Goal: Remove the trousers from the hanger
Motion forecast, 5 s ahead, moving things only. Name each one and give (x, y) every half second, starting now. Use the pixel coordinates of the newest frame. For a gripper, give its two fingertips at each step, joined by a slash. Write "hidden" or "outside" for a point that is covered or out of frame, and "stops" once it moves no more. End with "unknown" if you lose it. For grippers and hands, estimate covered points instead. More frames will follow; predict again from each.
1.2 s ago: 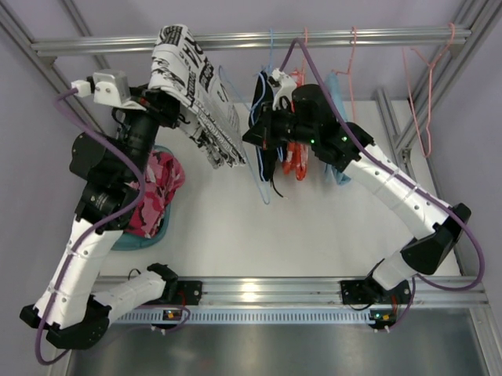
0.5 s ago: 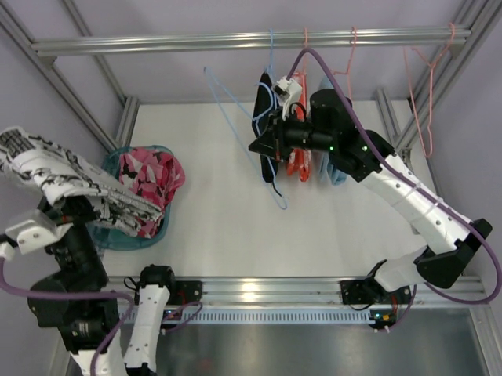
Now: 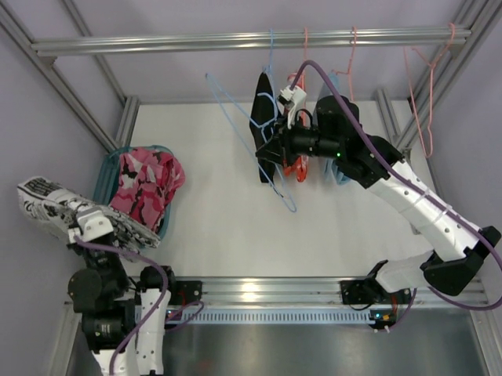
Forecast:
black and white newsprint trousers: (83, 216) (115, 209) (134, 202) (138, 202) stops
light blue wire hanger: (254, 139) (286, 125) (332, 118) (376, 162) (362, 186) (310, 191) (281, 201) (264, 211) (257, 214) (254, 203) (255, 189)
robot's left gripper: (77, 207)/(83, 205) (132, 181)/(136, 182) (132, 164)/(157, 170) (136, 145)/(170, 155) (172, 132)/(197, 164) (189, 139)/(201, 180) (211, 154)/(214, 186) (242, 194)/(240, 214) (239, 194)/(240, 207) (240, 186)/(242, 196) (240, 170)/(242, 178)
robot's right gripper: (256, 152)/(256, 152) (277, 152)/(277, 152) (335, 144)/(335, 144) (390, 181)/(390, 181) (358, 225)/(358, 225) (314, 210)/(314, 210) (282, 217)/(282, 217) (266, 222)/(266, 222) (271, 229)/(271, 213) (303, 231)/(307, 206) (301, 222)/(305, 206)

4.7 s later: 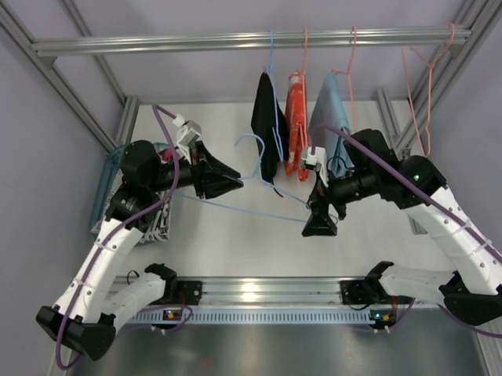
light blue wire hanger: (254, 192) (256, 187) (276, 174) (326, 145) (417, 130) (416, 121) (418, 91) (405, 90) (399, 90) stops
robot's left gripper: (240, 175)/(243, 184) (240, 169)/(243, 177) (227, 144)/(236, 163) (196, 101)/(211, 121) (201, 110)/(218, 125) (205, 127)/(223, 138) (202, 141)/(222, 153) (199, 154)/(219, 162) (194, 169)/(215, 173) (181, 163)/(206, 165) (159, 175)/(188, 179)
robot's right gripper: (302, 233)/(307, 208) (301, 212)/(301, 210) (309, 204)/(309, 204) (356, 197)/(356, 197) (411, 196)/(411, 196) (408, 186)/(408, 186) (416, 133)/(416, 133) (408, 127)/(408, 127) (399, 138)/(409, 138) (389, 158)/(426, 151) (355, 204)/(379, 190)

